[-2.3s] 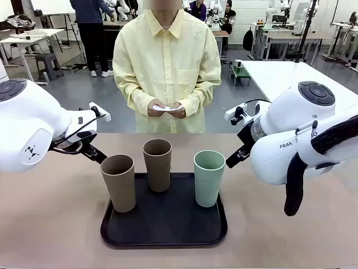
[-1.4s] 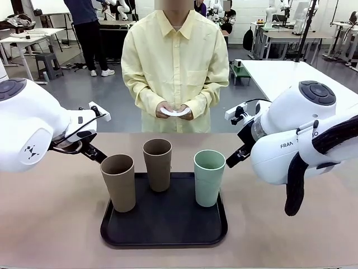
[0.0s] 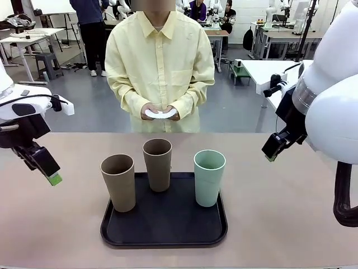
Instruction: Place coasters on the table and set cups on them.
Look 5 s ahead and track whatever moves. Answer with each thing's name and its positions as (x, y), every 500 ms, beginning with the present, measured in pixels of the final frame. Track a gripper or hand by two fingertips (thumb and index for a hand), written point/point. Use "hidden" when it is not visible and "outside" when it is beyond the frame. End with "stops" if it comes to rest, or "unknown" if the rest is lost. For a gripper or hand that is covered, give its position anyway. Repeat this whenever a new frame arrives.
white paper coaster: (160, 114) (163, 114) (166, 113) (167, 113) (167, 113) (164, 114) (118, 131) (84, 148) (74, 158) stops
white paper coaster: (162, 114) (164, 114) (168, 114) (169, 113) (169, 113) (171, 114) (173, 113) (175, 112) (173, 113) (164, 116) (157, 118)
white paper coaster: (162, 114) (164, 114) (168, 114) (169, 113) (169, 113) (171, 114) (173, 113) (175, 112) (173, 113) (164, 116) (157, 118)
hand on the left: (157, 112)/(156, 117) (160, 111)/(158, 116) (162, 110)/(161, 116) (164, 111)/(163, 116) (164, 111)/(163, 116) (159, 113)/(159, 117) (114, 129)/(110, 130) (81, 146)/(73, 144) (90, 148)/(84, 145) (137, 126)/(137, 128) (155, 117)/(155, 121)
hand on the right: (164, 112)/(167, 117) (167, 111)/(169, 116) (170, 110)/(173, 116) (172, 110)/(173, 116) (172, 111)/(173, 117) (172, 112)/(173, 117) (175, 111)/(173, 115) (178, 110)/(173, 115) (176, 111)/(172, 116) (167, 114)/(165, 118) (161, 115)/(160, 120)
robot's left gripper: (56, 182)/(37, 168) (59, 150)/(46, 148) (28, 123)/(36, 142) (16, 144)/(21, 166) (4, 141)/(9, 165) (7, 141)/(11, 164) stops
robot's right gripper: (297, 142)/(270, 157) (294, 137)/(273, 139) (318, 144)/(319, 123) (338, 164)/(338, 140) (349, 169)/(350, 144) stops

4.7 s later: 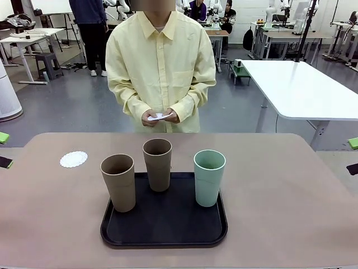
white paper coaster: (160, 117) (157, 118) (159, 117) (162, 117) (167, 118) (170, 118) (170, 117) (169, 116) stops
white paper coaster: (160, 117) (157, 118) (159, 117) (162, 117) (167, 118) (170, 118) (170, 117) (169, 116) stops
hand on the left: (156, 117)/(158, 120) (155, 117)/(154, 122) (157, 116)/(156, 121) (160, 116)/(159, 121) (164, 116)/(163, 121) (164, 116)/(164, 121) (164, 114)/(165, 119) stops
hand on the right: (164, 115)/(163, 119) (161, 115)/(160, 120) (163, 115)/(163, 120) (166, 115)/(167, 120) (173, 116)/(174, 121) (174, 117)/(175, 121) (173, 115)/(175, 119) (173, 114)/(175, 118) (174, 113)/(173, 118) (174, 113)/(170, 118) (174, 113)/(169, 119)
robot's left gripper: (6, 142)/(10, 165) (14, 149)/(16, 162) (40, 160)/(42, 151) (50, 172)/(53, 154) (51, 173)/(54, 155) (63, 166)/(73, 143) (70, 171)/(83, 146) (76, 175)/(88, 155) (75, 174)/(87, 154) (76, 175)/(88, 155) (80, 190)/(94, 171)

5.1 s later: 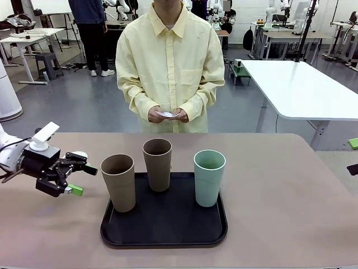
brown cup: (120, 183) (120, 183) (120, 183) (120, 183) (120, 183) (120, 182) (113, 170) (97, 138) (81, 132) (60, 128) (44, 119)
robot's left gripper: (82, 192)/(95, 173) (91, 192)/(104, 172) (103, 190)/(115, 170) (109, 195)/(122, 175) (115, 200)/(128, 179) (121, 201)/(134, 181) (116, 192)/(127, 175) (96, 149)/(107, 135) (93, 152)/(105, 137) (57, 142)/(68, 129) (45, 133)/(54, 121)

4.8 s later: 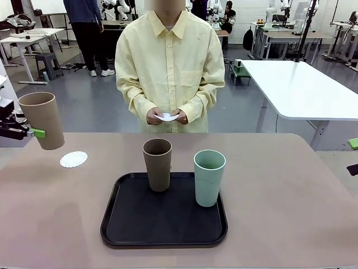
brown cup: (43, 120) (44, 118) (46, 120) (57, 124) (62, 130) (65, 136) (66, 138) (67, 141) stops
robot's left gripper: (45, 135)/(55, 122) (47, 131)/(55, 120) (48, 133)/(55, 121) (60, 136)/(66, 126) (64, 142)/(70, 133) (66, 147)/(72, 137) (67, 149)/(73, 139) (67, 152)/(74, 142) (65, 154)/(74, 142) (63, 156)/(73, 144) (60, 160)/(69, 147)

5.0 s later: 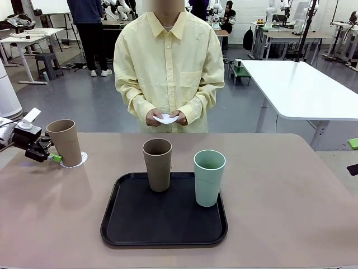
robot's left gripper: (60, 160)/(69, 147) (44, 161)/(55, 148) (10, 152)/(23, 139) (18, 131)/(25, 116) (33, 129)/(32, 116) (29, 129)/(28, 116) (29, 129)/(29, 116) (31, 151)/(16, 143) (33, 152)/(17, 146) outside outside

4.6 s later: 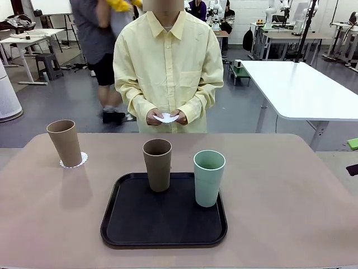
white paper coaster: (166, 118) (167, 118) (168, 117) (206, 132) (244, 146) (272, 157) (277, 159) stops
white paper coaster: (166, 118) (167, 118) (167, 117) (169, 113) (171, 109) (171, 107) (168, 107) (162, 109) stops
hand on the left: (163, 117)/(162, 122) (164, 117)/(163, 121) (164, 116)/(163, 120) (166, 112)/(167, 116) (168, 108)/(171, 112) (168, 106)/(173, 110) (165, 107)/(169, 111) (158, 108)/(162, 112) (155, 109)/(158, 113) stops
hand on the right: (171, 115)/(173, 120) (171, 115)/(174, 120) (172, 115)/(175, 119) (210, 128)/(213, 130) (248, 141)/(252, 140) (275, 152)/(280, 148) (259, 137)/(256, 136) (197, 115)/(190, 118) (166, 109)/(161, 113) (167, 109)/(163, 113) (168, 110)/(166, 114)
robot's right gripper: (350, 171)/(350, 146) (350, 171)/(350, 146) (350, 171)/(350, 146) (350, 171)/(350, 146) (350, 171)/(350, 146) (350, 171)/(350, 146) (350, 171)/(350, 146) (350, 171)/(350, 146) (350, 171)/(350, 146) (347, 170)/(346, 148) (301, 144)/(297, 143)

